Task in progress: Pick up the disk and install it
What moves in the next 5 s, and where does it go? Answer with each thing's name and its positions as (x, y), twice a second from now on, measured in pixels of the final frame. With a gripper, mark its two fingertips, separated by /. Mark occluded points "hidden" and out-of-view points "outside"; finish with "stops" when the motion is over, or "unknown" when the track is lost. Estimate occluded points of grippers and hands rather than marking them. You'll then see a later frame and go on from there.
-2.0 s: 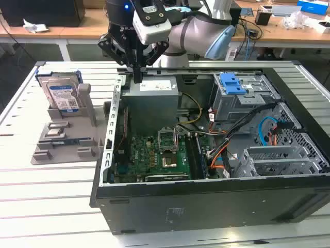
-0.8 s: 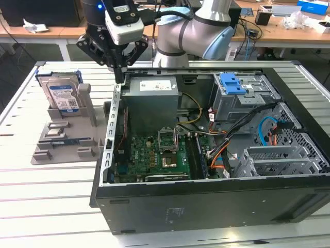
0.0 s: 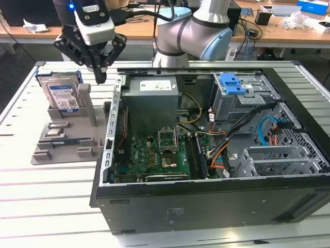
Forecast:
black robot gripper: (98, 84)/(103, 83) (91, 84)/(95, 83) (84, 84)/(88, 83) (78, 84)/(82, 84) (73, 84)/(78, 84) (68, 84)/(72, 84) (63, 84)/(67, 84) (58, 84)/(62, 84) (53, 84)/(57, 84) (47, 83)/(51, 82) (41, 80)/(45, 80)

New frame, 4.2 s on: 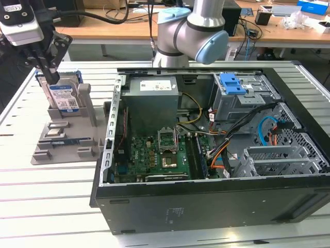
black robot gripper: (51, 84)/(55, 84) (45, 82)/(49, 81) (39, 80)/(42, 79) (32, 77)/(36, 76) (26, 75)/(30, 74) (23, 72)/(27, 71) (21, 69)/(25, 68) (21, 68)/(24, 66) (22, 66)/(25, 65) stops

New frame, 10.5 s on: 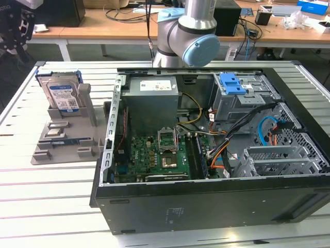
black robot gripper: (24, 64)/(27, 63) (24, 64)/(27, 62) (24, 64)/(27, 62) (24, 64)/(26, 62) (23, 64)/(26, 62) (23, 64)/(26, 61) (23, 64)/(25, 61) (22, 64)/(24, 61) (22, 64)/(25, 61) (20, 65)/(26, 58) (18, 67)/(27, 53)

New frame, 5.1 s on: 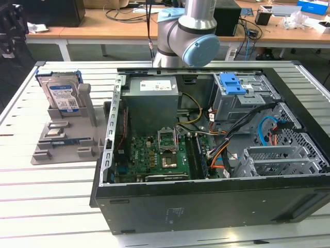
black robot gripper: (17, 67)/(28, 52) (19, 66)/(29, 52) (21, 65)/(31, 52) (23, 64)/(33, 53) (27, 63)/(36, 53) (31, 63)/(39, 53) (35, 63)/(42, 53) (39, 64)/(45, 54) (41, 64)/(48, 54) (44, 64)/(51, 55) (45, 67)/(51, 58)

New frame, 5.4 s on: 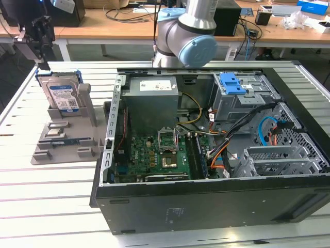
black robot gripper: (45, 70)/(52, 60) (45, 73)/(51, 63) (45, 75)/(51, 66) (46, 78)/(52, 69) (48, 82)/(53, 72) (49, 85)/(54, 76) (50, 88)/(55, 78) (52, 90)/(56, 81) (52, 90)/(56, 82) (52, 90)/(55, 83) (52, 90)/(55, 84)

